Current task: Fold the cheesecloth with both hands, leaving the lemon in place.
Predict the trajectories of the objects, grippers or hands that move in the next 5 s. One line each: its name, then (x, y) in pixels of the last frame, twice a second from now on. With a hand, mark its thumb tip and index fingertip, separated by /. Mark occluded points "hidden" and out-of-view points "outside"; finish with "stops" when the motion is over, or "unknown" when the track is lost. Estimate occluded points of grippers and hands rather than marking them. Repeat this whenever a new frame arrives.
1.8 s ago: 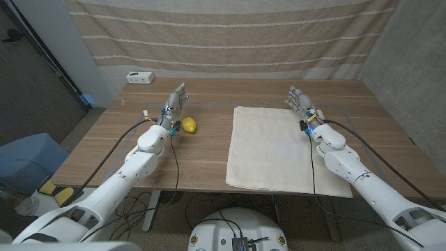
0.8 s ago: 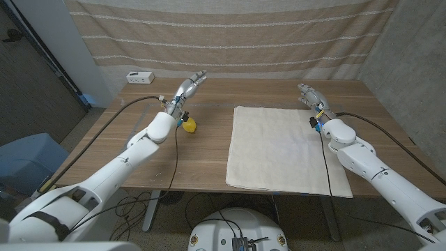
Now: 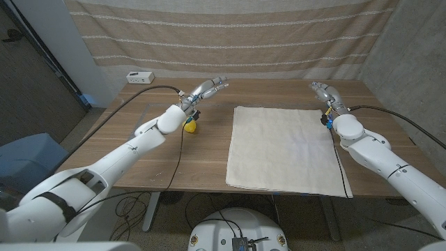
left hand: (228, 85)/(226, 78) (239, 94)/(240, 87) (245, 103)/(246, 97) (247, 109)/(249, 104) (247, 113)/(251, 110) (244, 114)/(250, 114) (243, 116)/(248, 115) (242, 116)/(247, 116) (242, 117)/(247, 117) (243, 119)/(248, 118) (244, 121)/(249, 119)
right hand: (315, 94)/(311, 84) (318, 93)/(319, 86) (318, 94)/(324, 89) (318, 99)/(326, 93) (316, 105)/(328, 98) (314, 110)/(324, 106) (313, 113)/(321, 111) (313, 115)/(319, 112) (312, 114)/(315, 111) (307, 109)/(310, 106) (305, 100)/(308, 98)

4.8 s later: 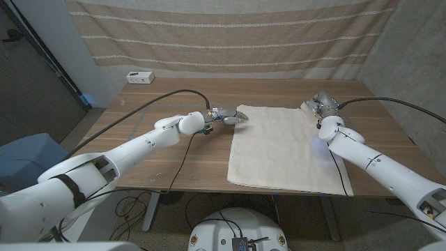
cream cheesecloth: (284, 149) (284, 147) (283, 144) (282, 142) (277, 141) (271, 140) (268, 141) (265, 141) stops
right hand: (306, 104)/(309, 102) (302, 96)/(305, 93) (292, 89)/(295, 87) (280, 83)/(284, 81) (268, 80)/(272, 77) (258, 81)/(262, 78) (250, 85)/(253, 82) (242, 89)/(245, 86) (240, 93)/(242, 90) stops

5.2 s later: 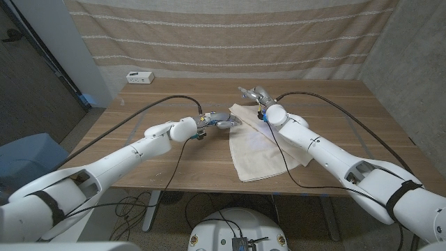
left hand: (237, 124)/(241, 123) (234, 113)/(239, 110) (236, 110)/(240, 106) (240, 112)/(244, 108) (243, 113)/(248, 108) stops
right hand: (242, 96)/(239, 88) (254, 91)/(250, 86) (265, 92)/(262, 89) (272, 97)/(274, 93) (276, 105)/(281, 101) (281, 117)/(288, 111) (287, 131)/(294, 123) (288, 139)/(294, 131) (287, 146)/(293, 137) (286, 153)/(292, 144) (291, 157)/(294, 149)

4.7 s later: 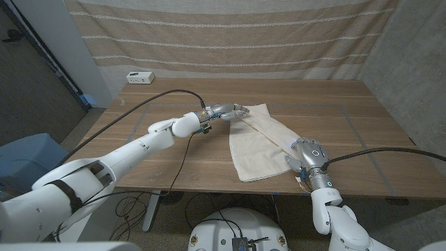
cream cheesecloth: (264, 143) (264, 142) (263, 142) (262, 142) (261, 142) (259, 143) (257, 143) (256, 143) stops
left hand: (244, 114)/(249, 111) (244, 114)/(249, 110) (244, 114)/(249, 110) (243, 110)/(247, 105) (241, 107)/(245, 99) (240, 104)/(243, 93) (238, 103)/(242, 93) stops
right hand: (286, 157)/(292, 146) (294, 157)/(295, 150) (295, 152)/(294, 146) (288, 143)/(287, 137) (281, 134)/(281, 128) (274, 125)/(274, 119) (265, 124)/(265, 118) (256, 132)/(255, 125) (245, 144)/(245, 139) (239, 145)/(244, 152) (247, 132)/(247, 130)

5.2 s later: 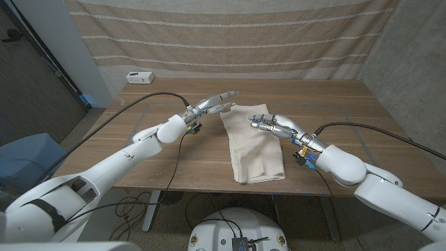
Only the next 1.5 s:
left hand: (235, 104)/(238, 93) (226, 102)/(225, 89) (214, 95)/(213, 84) (202, 91)/(203, 83)
right hand: (252, 125)/(249, 118) (263, 113)/(260, 104) (276, 100)/(274, 91) (287, 95)/(287, 82)

